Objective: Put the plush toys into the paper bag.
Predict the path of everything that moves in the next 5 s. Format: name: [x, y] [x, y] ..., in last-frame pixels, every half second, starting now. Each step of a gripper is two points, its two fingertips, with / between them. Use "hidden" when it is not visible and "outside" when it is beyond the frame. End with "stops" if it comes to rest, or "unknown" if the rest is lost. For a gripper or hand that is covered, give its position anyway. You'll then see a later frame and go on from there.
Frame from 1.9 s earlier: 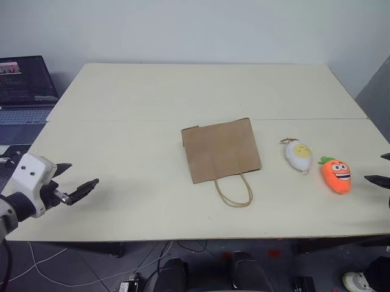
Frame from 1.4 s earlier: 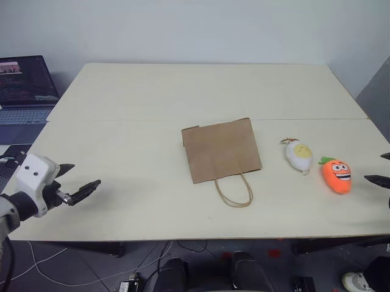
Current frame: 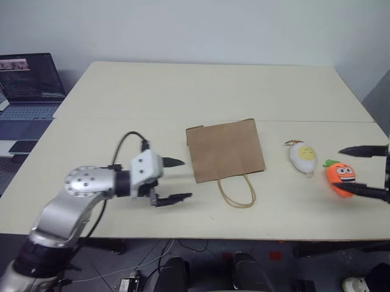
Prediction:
brown paper bag: [225, 151] [225, 151] [225, 151] [225, 151] [227, 145] [229, 142] [230, 143] [232, 142] [229, 138] [227, 138] [239, 139]
left gripper: [185, 163]/[192, 194] [226, 176]/[226, 206] [245, 179]/[244, 209] [249, 189]/[248, 200] [254, 167]/[255, 171] [262, 153]/[263, 155] [261, 144]/[262, 147] [262, 125]/[262, 128] [257, 92]/[259, 95] [259, 88]/[260, 91] [262, 97]/[263, 100]
right gripper: [339, 151]/[331, 184] [299, 183]/[292, 219] [290, 193]/[283, 228] [287, 193]/[280, 228] [274, 179]/[265, 200] [251, 166]/[246, 173] [235, 152]/[233, 154] [229, 151]/[227, 153] [230, 152]/[227, 155] [228, 152]/[225, 155] [263, 147]/[255, 153]

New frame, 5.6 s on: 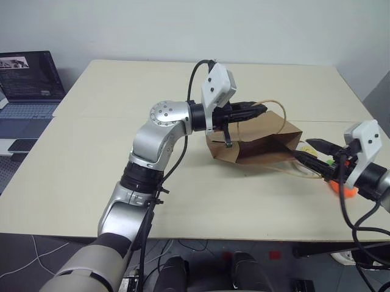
brown paper bag: [253, 139] [256, 137] [249, 141] [236, 146] [237, 144] [238, 145] [239, 150] [240, 142] stops
fried egg plush toy: [303, 158] [307, 159] hidden hidden [305, 158] [307, 159] [314, 142] [307, 177] [267, 172] [249, 164] [245, 159]
left gripper: [266, 106]/[267, 109] [267, 106]/[268, 109] [260, 109]/[262, 112] [252, 114]/[253, 117] [255, 118]/[256, 121] [257, 116]/[258, 119] [262, 137]/[263, 140] [269, 126]/[270, 128] [276, 125]/[277, 127] [278, 123]/[279, 125] [277, 121]/[278, 123]
right gripper: [306, 141]/[292, 152] [323, 118]/[308, 126] [306, 129]/[292, 141] [275, 136]/[264, 151] [304, 147]/[293, 156] [308, 153]/[302, 160] [316, 133]/[311, 137] [304, 166]/[299, 172] [265, 161]/[260, 166] [254, 154]/[248, 160] [269, 153]/[257, 162]

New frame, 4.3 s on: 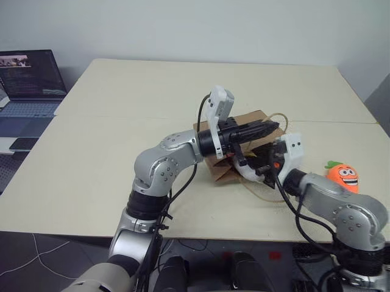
fried egg plush toy: [251, 165] [246, 161] [242, 157] [239, 155] stops
orange carrot plush toy: [342, 179] hidden hidden [345, 182] [344, 181] [346, 181] [312, 161] [280, 166] [271, 159] [261, 152] [255, 149]
right gripper: [249, 154]/[244, 159] [263, 153]/[253, 161] [277, 152]/[262, 164] [313, 151]/[294, 163] [336, 168]/[321, 177] [346, 177]/[340, 181] [311, 159]/[306, 163] [282, 164]/[277, 168] [276, 154]/[270, 159] [270, 145]/[263, 151] [290, 148]/[275, 154]

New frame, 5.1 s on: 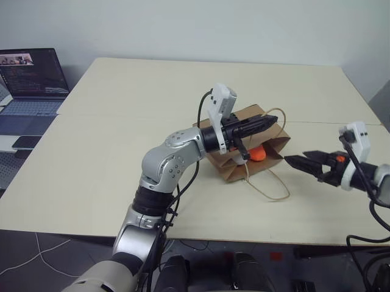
brown paper bag: [242, 143] [244, 142] [242, 139] [237, 131] [243, 127] [243, 125] [244, 129] stops
fried egg plush toy: [238, 155] [236, 151] [235, 149] [230, 140] hidden hidden hidden hidden hidden hidden hidden
orange carrot plush toy: [255, 149] [253, 146] [252, 143] [247, 134] hidden hidden hidden hidden hidden hidden hidden
left gripper: [277, 117]/[278, 119] [274, 102]/[275, 104] [273, 99]/[274, 101] [263, 94]/[264, 96] [245, 76]/[246, 78] [244, 74]/[245, 78] [247, 77]/[253, 85] [219, 72]/[231, 90] [200, 98]/[210, 114] [203, 112]/[215, 127] [208, 117]/[218, 132]
right gripper: [302, 153]/[284, 158] [292, 189]/[289, 190] [278, 177]/[276, 178] [278, 150]/[276, 151] [280, 86]/[277, 88] [275, 77]/[273, 79] [274, 80]/[271, 82] [275, 95]/[268, 97] [284, 113]/[268, 131] [286, 119]/[269, 143] [285, 121]/[268, 147]

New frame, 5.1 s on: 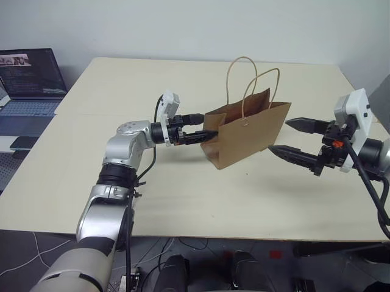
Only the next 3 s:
brown paper bag: [244, 129] [244, 129] [248, 134] [251, 143] [248, 149] stops
left gripper: [208, 117]/[218, 133] [215, 118]/[227, 133] [223, 123]/[228, 130] [222, 128]/[224, 131] [217, 131]/[219, 137] [200, 132]/[203, 145] [178, 131]/[183, 149]
right gripper: [285, 122]/[268, 147] [284, 120]/[267, 146] [284, 121]/[267, 147] [290, 128]/[274, 157] [297, 137]/[285, 172] [299, 134]/[288, 168] [307, 124]/[296, 157]

